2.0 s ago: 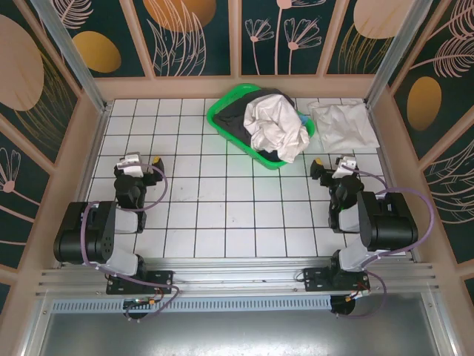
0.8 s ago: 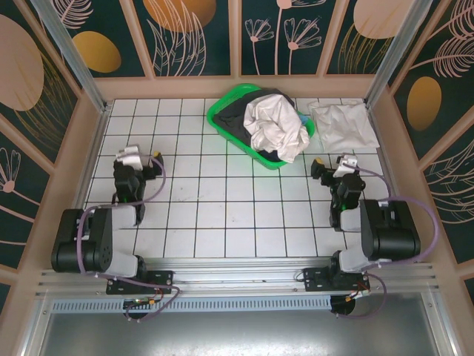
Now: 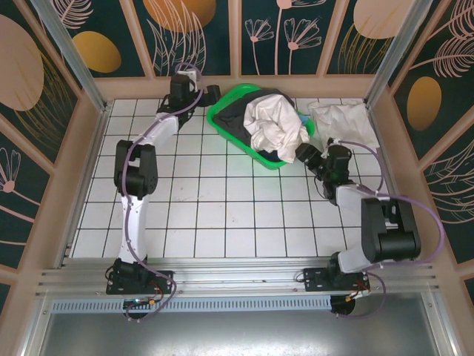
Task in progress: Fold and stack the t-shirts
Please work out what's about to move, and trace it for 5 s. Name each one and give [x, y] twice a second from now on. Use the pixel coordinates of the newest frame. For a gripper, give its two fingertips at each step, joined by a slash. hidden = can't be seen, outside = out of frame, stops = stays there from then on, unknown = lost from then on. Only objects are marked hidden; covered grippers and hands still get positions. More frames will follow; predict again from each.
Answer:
green laundry basket: [260, 126] [254, 126] [229, 125] [212, 126] [192, 130] [187, 131] [178, 131] [145, 128] [134, 128] [110, 129] [106, 129]
white t-shirt with robot print: [276, 126] [267, 123] [242, 118] [225, 121] [199, 134] [193, 136] [183, 135] [139, 131] [127, 131] [101, 134] [96, 135]
dark grey t-shirt: [246, 115] [239, 116] [211, 117] [196, 117] [184, 115] [175, 119] [168, 117] [143, 112] [134, 111] [111, 113] [108, 113]
robot's left gripper: [195, 92]/[215, 89] [209, 112]/[218, 111] [161, 133]/[176, 127] [148, 136]/[164, 129] [150, 126]/[161, 120] [233, 125]/[248, 123] [215, 135]/[231, 134] [165, 148]/[179, 147] [168, 147]/[172, 148] [139, 147]/[143, 147] [132, 131]/[147, 131]
robot's right gripper: [300, 147]/[312, 157] [285, 139]/[293, 146] [253, 130]/[263, 135] [246, 146]/[255, 149] [189, 169]/[201, 172] [290, 144]/[304, 152] [305, 157]/[319, 166] [306, 159]/[320, 167] [308, 158]/[323, 167] [313, 154]/[326, 162] [315, 146]/[328, 154]

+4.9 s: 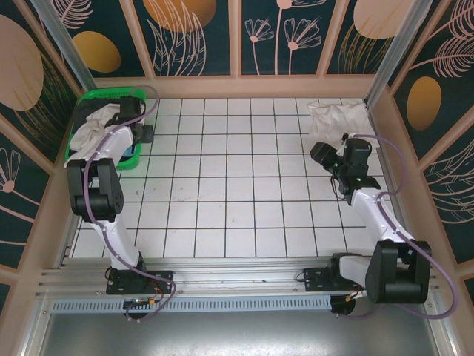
white t-shirt with robot print: [96, 134] [96, 137] [99, 129] [146, 90] [240, 102] [247, 160] [249, 172] [251, 170] [253, 151] [234, 146] [222, 150]
robot's left gripper: [134, 135]/[146, 135] [110, 116]/[129, 112] [117, 113]/[117, 113] [117, 16]/[118, 16] [182, 28]/[186, 28] [180, 144]/[201, 138] [251, 182]/[268, 190] [256, 172]/[257, 172] [241, 119]/[241, 119] [172, 104]/[172, 104] [166, 114]/[167, 114]
robot's right gripper: [316, 148]/[328, 156] [309, 148]/[322, 155] [307, 151]/[320, 157] [304, 146]/[316, 152] [295, 143]/[306, 146] [285, 165]/[298, 169] [291, 180]/[303, 184] [298, 183]/[304, 185] [303, 138]/[303, 138] [237, 166]/[248, 164] [210, 166]/[221, 163]

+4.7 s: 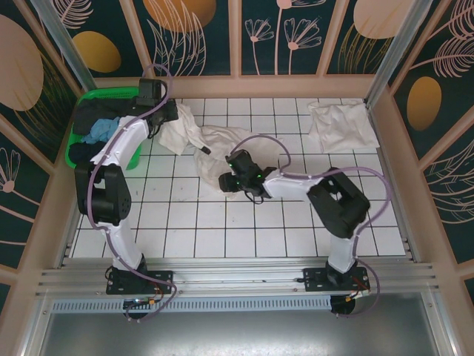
white t-shirt with robot print: [222, 150] [221, 150] [221, 151] [210, 126] [222, 101] [227, 145] [233, 183] stops
robot's left gripper: [169, 110]/[169, 110] [167, 114]/[167, 114] [159, 111]/[159, 111] [115, 69]/[115, 69] [144, 65]/[144, 65] [154, 156]/[157, 153] [164, 151]/[171, 147] [186, 131]/[192, 128] [185, 122]/[190, 119] [183, 115]/[187, 113] [186, 105]/[190, 103]
robot's right gripper: [224, 181]/[235, 178] [209, 167]/[221, 163] [234, 168]/[234, 168] [317, 104]/[318, 104] [321, 81]/[321, 81] [313, 157]/[314, 157] [301, 155]/[311, 157] [291, 141]/[301, 144] [294, 138]/[294, 138] [290, 119]/[292, 118] [285, 144]/[301, 145]

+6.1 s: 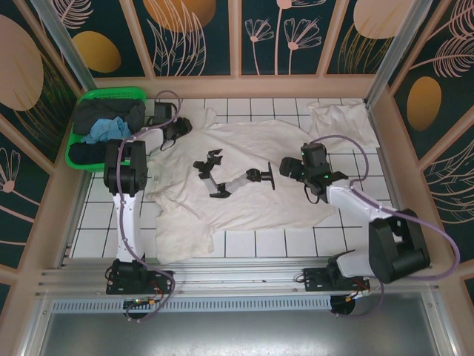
white t-shirt with robot print: [231, 180] [230, 179] [230, 178] [228, 175] stops
robot's left gripper: [182, 129]/[187, 126] [182, 109]/[187, 107] [192, 114]/[198, 110] [190, 104]/[195, 101] [188, 108]/[195, 104] [184, 154]/[193, 153] [189, 212]/[198, 212] [196, 229]/[205, 229] [193, 234]/[201, 233] [193, 231]/[202, 230] [197, 238]/[206, 238]
robot's right gripper: [286, 165]/[307, 170] [303, 188]/[322, 202] [310, 197]/[328, 212] [318, 197]/[334, 217] [316, 202]/[326, 214] [312, 198]/[316, 202] [309, 161]/[319, 167] [313, 182]/[327, 190] [305, 195]/[319, 205] [307, 199]/[322, 210] [311, 211]/[317, 217]

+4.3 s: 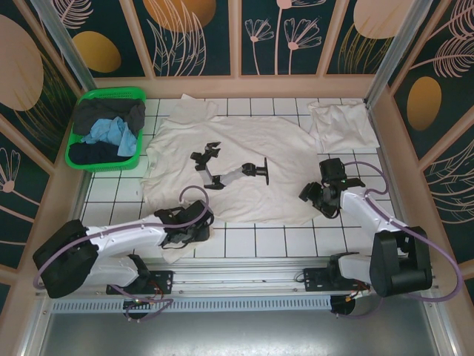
white t-shirt with robot print: [227, 173] [227, 173] [226, 170] [227, 163] [227, 163] [227, 163] [227, 159] [227, 156] [227, 154] stops
robot's left gripper: [195, 232]/[204, 231] [195, 237]/[207, 238] [203, 234]/[203, 234] [205, 191]/[205, 191] [202, 190]/[202, 190] [197, 191]/[198, 191] [198, 173]/[198, 173] [195, 156]/[195, 156] [178, 155]/[193, 156] [188, 187]/[202, 189] [190, 189]/[192, 190]
robot's right gripper: [305, 198]/[319, 208] [308, 208]/[322, 219] [312, 197]/[312, 198] [300, 163]/[310, 168] [300, 192]/[309, 197] [309, 189]/[310, 189] [319, 176]/[319, 176] [316, 168]/[316, 168] stops

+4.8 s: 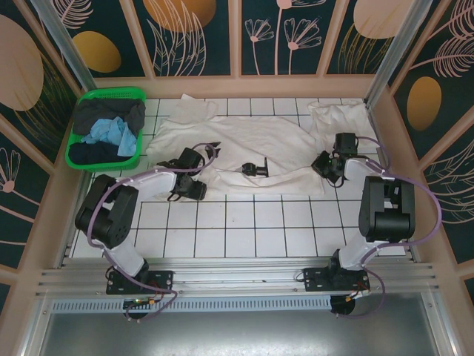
robot's left gripper: [188, 190]/[200, 193] [184, 170]/[185, 170] [176, 177]/[177, 177] [191, 173]/[201, 175] [206, 177]/[214, 179] [206, 169]/[206, 169] [177, 142]/[177, 142] [154, 134]/[169, 135] [161, 191]/[180, 189] [161, 184]/[161, 184] [152, 185]/[154, 184]
robot's right gripper: [316, 168]/[316, 168] [317, 168]/[317, 168] [319, 168]/[319, 168] [319, 167]/[319, 167] [319, 167]/[319, 167] [318, 169]/[318, 169] [319, 163]/[319, 163] [317, 167]/[322, 170] [311, 186]/[318, 191] [320, 192]/[320, 192] [329, 193]/[330, 194]

